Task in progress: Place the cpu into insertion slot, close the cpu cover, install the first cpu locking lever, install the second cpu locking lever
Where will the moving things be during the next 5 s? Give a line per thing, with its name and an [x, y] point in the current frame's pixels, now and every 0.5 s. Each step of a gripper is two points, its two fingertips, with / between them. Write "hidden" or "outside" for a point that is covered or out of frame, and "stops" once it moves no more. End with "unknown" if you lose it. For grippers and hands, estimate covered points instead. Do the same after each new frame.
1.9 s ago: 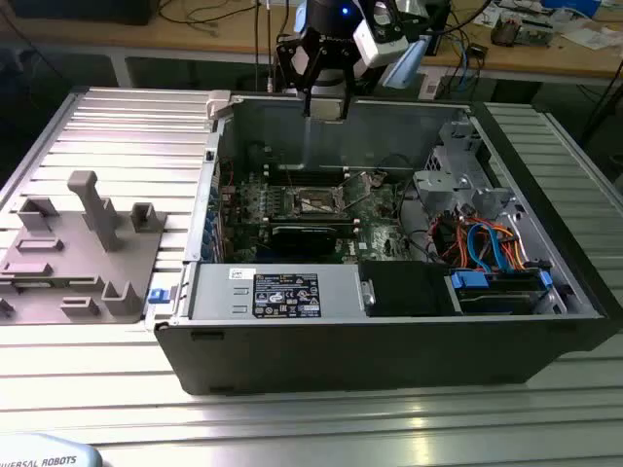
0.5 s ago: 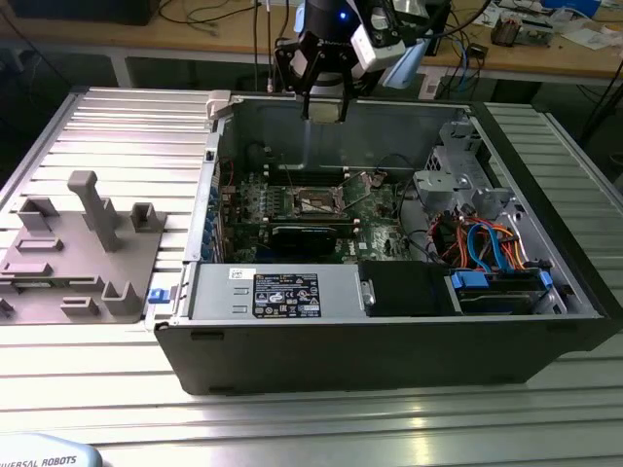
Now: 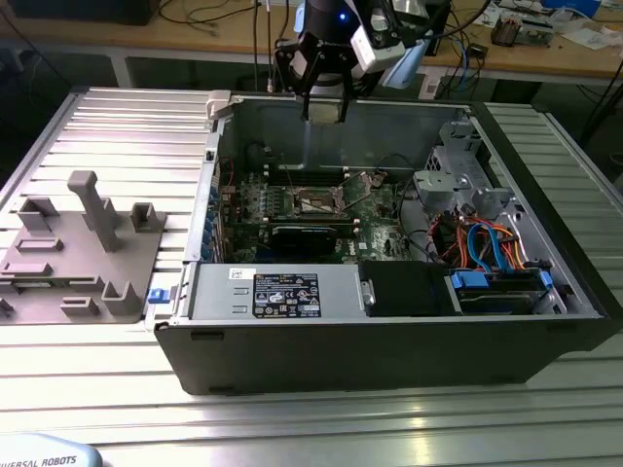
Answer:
silver CPU chip: [324, 113] [324, 115] [323, 117] [323, 119] [323, 121] [322, 123] [322, 126] [322, 128] [322, 131] stops
gripper: [339, 119]/[309, 117] [339, 121]/[308, 119] [339, 123]/[308, 121] [338, 125]/[308, 123] [338, 126]/[308, 124] [338, 129]/[308, 127] [338, 131]/[308, 129] [338, 133]/[308, 132] [338, 136]/[309, 134] stops

